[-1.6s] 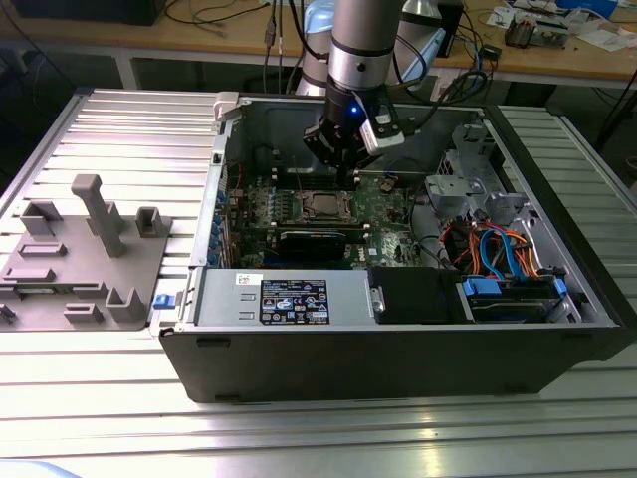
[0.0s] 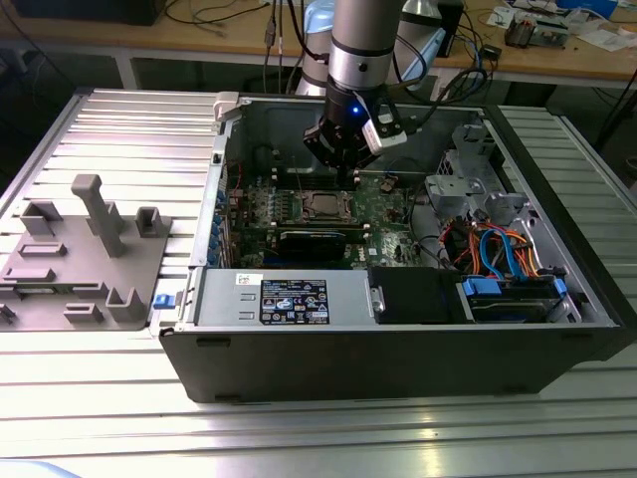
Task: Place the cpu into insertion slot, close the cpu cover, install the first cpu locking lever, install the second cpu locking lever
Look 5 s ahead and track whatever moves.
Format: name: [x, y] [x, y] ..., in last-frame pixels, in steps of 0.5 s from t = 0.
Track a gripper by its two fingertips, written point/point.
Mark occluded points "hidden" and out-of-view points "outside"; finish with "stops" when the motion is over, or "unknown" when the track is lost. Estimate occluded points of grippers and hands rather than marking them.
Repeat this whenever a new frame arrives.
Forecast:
gripper: [340, 183]/[339, 183] [339, 183]/[339, 183] [336, 183]/[336, 183] [330, 183]/[330, 183] [324, 183]/[323, 183] [316, 183]/[315, 183] [313, 182]/[312, 182] [311, 179]/[311, 179] [302, 179]/[302, 179] [295, 178]/[294, 178] [289, 177]/[289, 177]

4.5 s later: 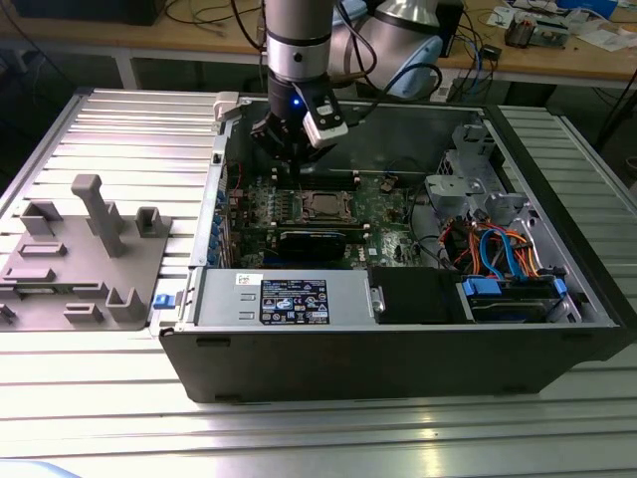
thin metal cpu locking lever: [298, 175] [298, 175] [298, 175] [298, 175] [298, 175] [303, 177] [310, 179] [317, 182] stops
gripper: [295, 178]/[294, 178] [289, 177]/[289, 177] [288, 174]/[287, 174] [287, 172]/[287, 172] [287, 167]/[287, 167] [289, 166]/[288, 166] [292, 166]/[291, 166] [296, 166]/[296, 166] [303, 167]/[303, 167] stops

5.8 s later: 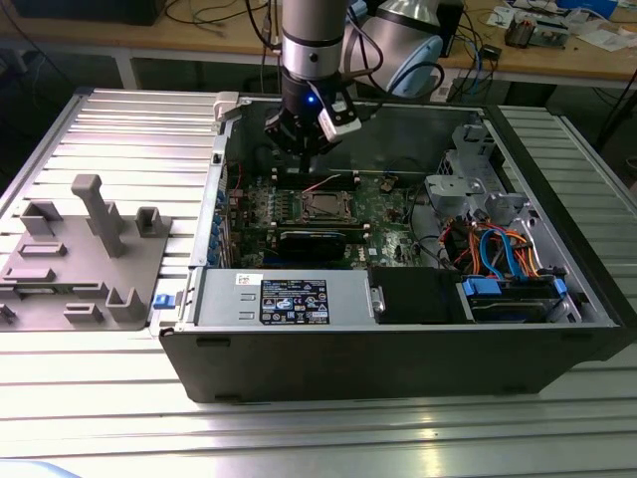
gripper: [305, 170]/[304, 170] [305, 172]/[304, 172] [305, 173]/[304, 173] [305, 174]/[304, 174] [305, 176]/[304, 176] [305, 177]/[304, 177] [305, 178]/[304, 178] [305, 180]/[304, 180] stops

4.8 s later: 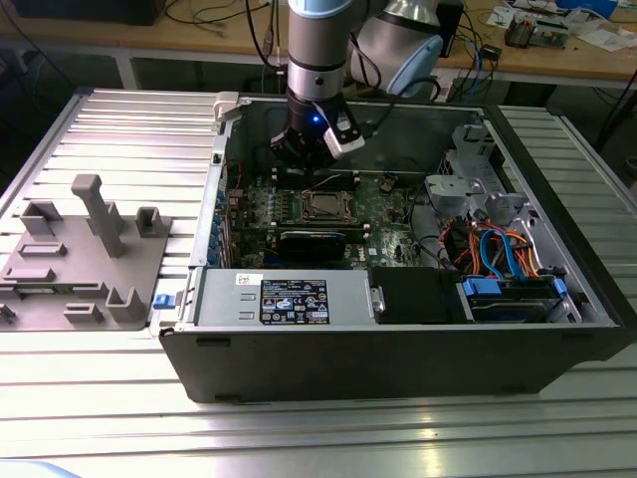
gripper: [307, 183]/[307, 183] [309, 183]/[308, 183] [310, 183]/[309, 183] [310, 184]/[310, 184] [313, 184]/[312, 184] [317, 184]/[317, 184] [322, 185]/[321, 185] [325, 186]/[325, 186] [327, 187]/[327, 187] stops

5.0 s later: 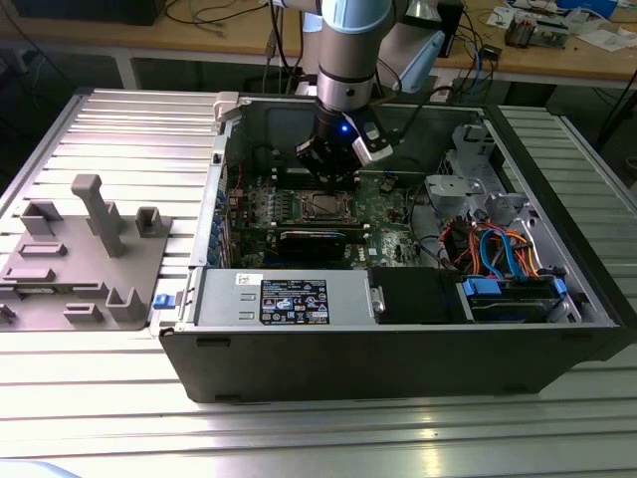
gripper: [329, 190]/[329, 190] [329, 190]/[329, 190] [331, 190]/[330, 190] [332, 189]/[332, 189] [333, 189]/[332, 189] [333, 187]/[333, 187] [333, 188]/[333, 188] [334, 191]/[333, 191] [334, 195]/[334, 195] [334, 198]/[334, 198] [335, 201]/[335, 201]

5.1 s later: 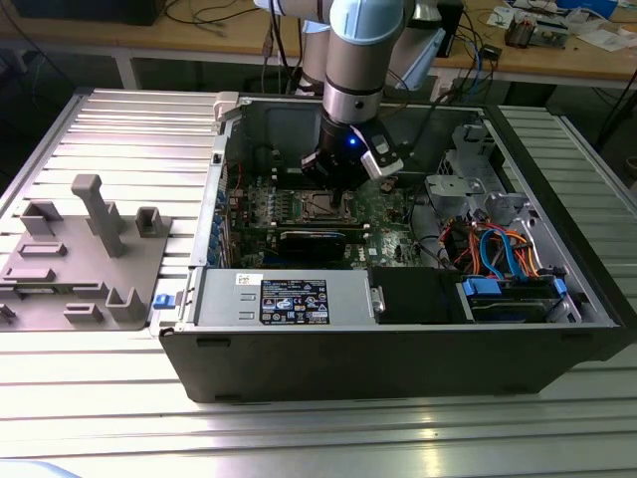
gripper: [335, 202]/[335, 202] [335, 202]/[335, 202] [336, 197]/[335, 197] [336, 193]/[336, 193] [337, 189]/[337, 189] [337, 187]/[337, 187] [337, 187]/[337, 187] [337, 188]/[337, 188] [338, 190]/[337, 190] [338, 192]/[338, 192] [339, 195]/[338, 195]

